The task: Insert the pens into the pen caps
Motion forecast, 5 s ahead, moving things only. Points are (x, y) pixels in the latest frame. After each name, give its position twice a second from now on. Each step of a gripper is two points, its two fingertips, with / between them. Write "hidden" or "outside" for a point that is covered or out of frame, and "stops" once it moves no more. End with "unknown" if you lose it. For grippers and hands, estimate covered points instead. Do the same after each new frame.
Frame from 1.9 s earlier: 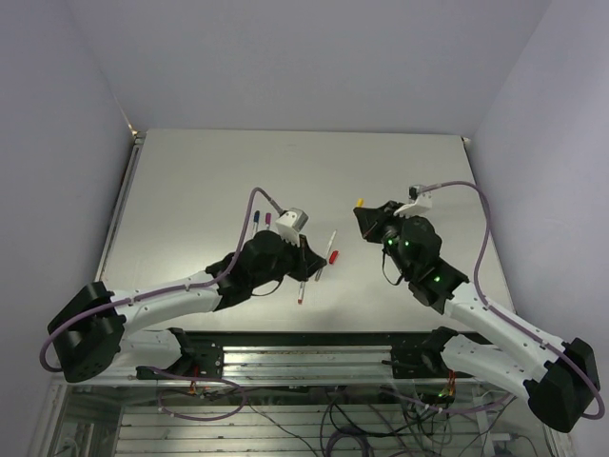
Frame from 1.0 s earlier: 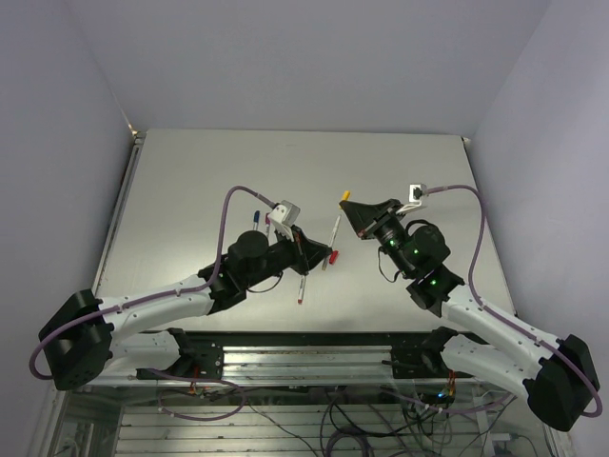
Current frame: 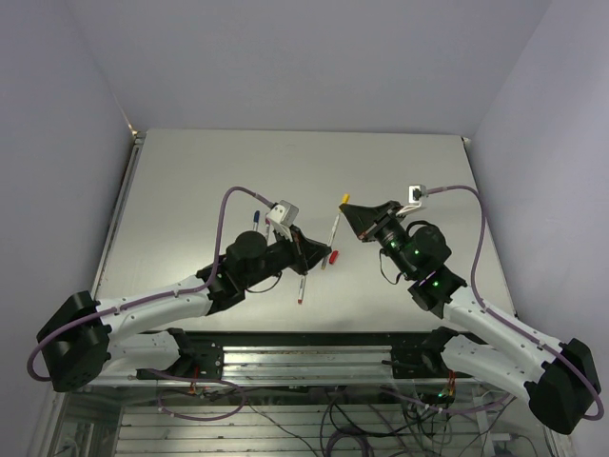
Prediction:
white pen with yellow end: (331, 241) (330, 242) (327, 243) (324, 242) (323, 241) (313, 199) (302, 206) (293, 232) (290, 241) hidden (291, 241)
yellow pen cap: (344, 201) (341, 205) (337, 209) (332, 212) (329, 214) (313, 171) (305, 180) hidden hidden hidden hidden
robot's left gripper: (330, 249)/(330, 249) (329, 251)/(329, 251) (328, 250)/(328, 250) (325, 247)/(325, 247) (322, 243)/(322, 243) (314, 210)/(314, 210) (305, 206)/(305, 206) (293, 242)/(293, 242) (293, 238)/(293, 238) (288, 242)/(291, 242) (288, 239)/(295, 240)
robot's right gripper: (343, 205)/(344, 205) (341, 207)/(343, 208) (337, 212)/(339, 212) (330, 217)/(331, 217) (328, 219)/(329, 219) (314, 252)/(315, 252) (324, 251)/(327, 251) (346, 234)/(370, 239) (357, 233)/(376, 238) stops

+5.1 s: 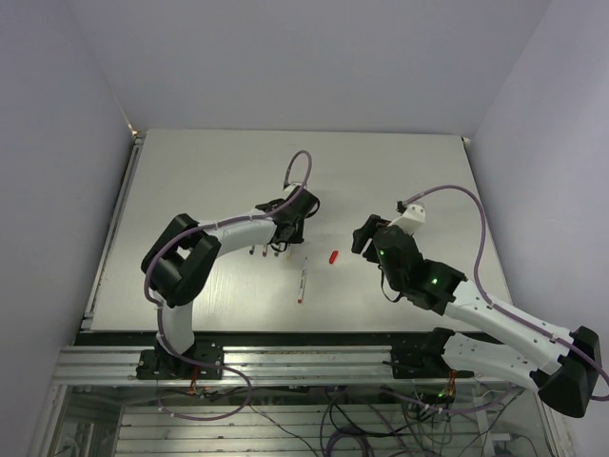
white pen with red end: (303, 281) (303, 281) (303, 281) (303, 281) (303, 281) (300, 283) (287, 295) (281, 293) (270, 290) (269, 290) (286, 279)
red pen cap: (333, 257) (333, 257) hidden hidden (333, 257) (333, 257) (333, 257) (333, 257) (333, 257) (333, 257) (337, 238)
robot's left gripper: (287, 236)/(295, 237) (294, 254)/(305, 257) (294, 277)/(310, 282) (294, 280)/(307, 285) (304, 284)/(305, 284) (304, 284)/(304, 284) (287, 295)/(287, 295) (282, 292)/(282, 292) (271, 289)/(271, 289) (270, 289)/(270, 289) (277, 283)/(277, 283)
robot's right gripper: (356, 231)/(377, 236) (367, 227)/(388, 235) (370, 229)/(390, 238) (372, 232)/(391, 241) (370, 233)/(389, 242) (366, 248)/(382, 254) (345, 249)/(361, 253) (330, 251)/(345, 254) (329, 254)/(342, 257) (329, 254)/(336, 255) (333, 257)/(335, 257)

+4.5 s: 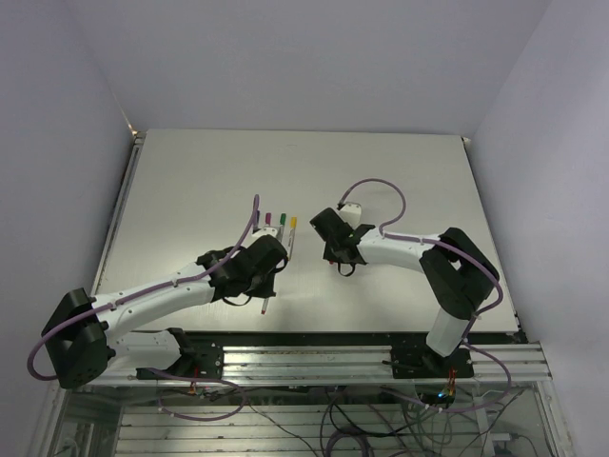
white pen with red end: (269, 290) (288, 278) (309, 264) (342, 244) (343, 241) (343, 241) (339, 241) (330, 241) (320, 241) (315, 243) (310, 246)
red pen cap: (333, 257) (338, 237) (344, 218) (355, 206) (355, 202) (354, 203) (348, 206) (336, 210) (326, 214) (321, 219) (316, 223)
robot's left gripper: (270, 289)/(270, 289) (278, 281)/(278, 281) (313, 262)/(313, 262) (342, 248)/(342, 248) (344, 245)/(344, 245) (344, 245)/(344, 245) (343, 244)/(343, 244) (332, 241)/(332, 241) (321, 236)/(321, 236) (317, 238)/(317, 238) (308, 242)/(308, 242)
robot's right gripper: (330, 255)/(336, 256) (334, 256)/(336, 257) (348, 211)/(350, 212) (357, 201)/(358, 201) (357, 197)/(359, 197) (357, 198)/(358, 198) (352, 202)/(353, 202) (333, 212)/(335, 212) (325, 213)/(327, 213) (322, 214)/(323, 214) (337, 200)/(346, 200)

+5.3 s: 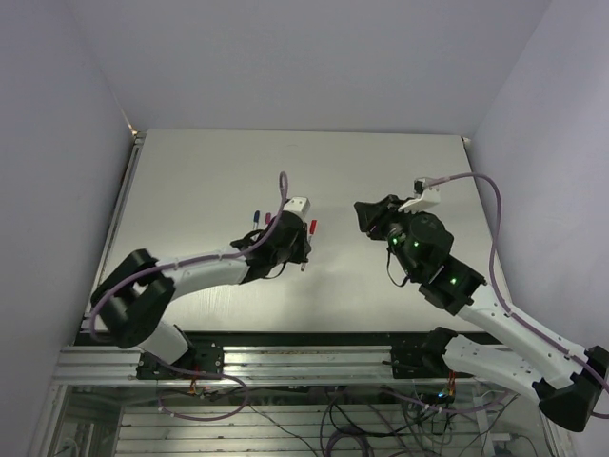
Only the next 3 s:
robot's left gripper: (308, 247)/(308, 247) (307, 244)/(307, 244) (302, 241)/(305, 241) (295, 228)/(309, 230) (284, 205)/(299, 206) (221, 213)/(239, 209) (212, 225)/(230, 221)
robot's right gripper: (357, 202)/(367, 204) (363, 215)/(371, 217) (364, 220)/(371, 221) (366, 219)/(372, 221) (387, 219)/(394, 221) (420, 217)/(432, 224) (429, 216)/(444, 228)

